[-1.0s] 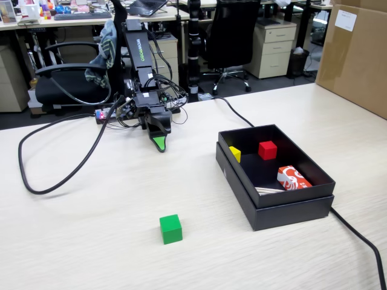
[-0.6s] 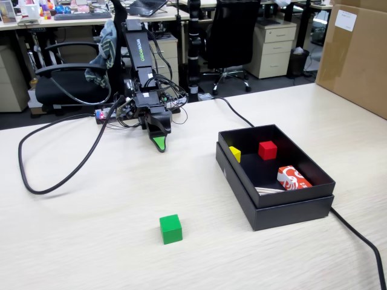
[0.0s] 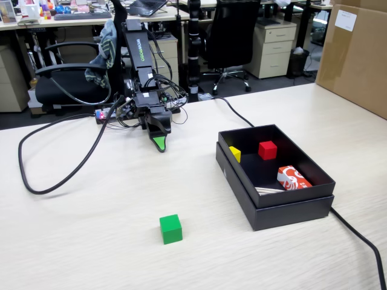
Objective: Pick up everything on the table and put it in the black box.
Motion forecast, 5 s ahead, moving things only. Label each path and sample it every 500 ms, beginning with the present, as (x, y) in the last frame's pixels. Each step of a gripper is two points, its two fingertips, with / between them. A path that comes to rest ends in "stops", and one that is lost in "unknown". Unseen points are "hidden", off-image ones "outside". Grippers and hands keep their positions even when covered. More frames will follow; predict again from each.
green cube: (171, 229) (171, 229) (171, 229) (171, 229) (171, 229) (171, 229) (171, 228) (170, 226) (169, 222) (185, 189) (244, 105)
black robot gripper: (162, 150)/(166, 134) (162, 150)/(166, 134) (163, 150)/(166, 134) (157, 143)/(160, 131) (152, 145)/(153, 137) (158, 179)/(158, 182) (163, 202)/(164, 211) (166, 212)/(168, 223) (168, 218)/(171, 231) (182, 189)/(188, 197) (237, 114)/(252, 108)

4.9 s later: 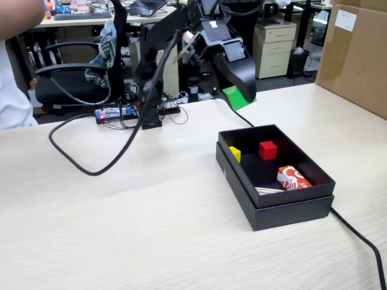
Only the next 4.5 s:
green cube: (243, 97) (249, 136) (250, 160) (250, 167) stops
black robot gripper: (235, 107)/(251, 100) (244, 141)/(257, 141) (245, 159)/(258, 163) (236, 140)/(254, 136) (200, 113)/(215, 101) (166, 124)/(171, 111) (163, 144)/(166, 129) (164, 150)/(166, 135) stops

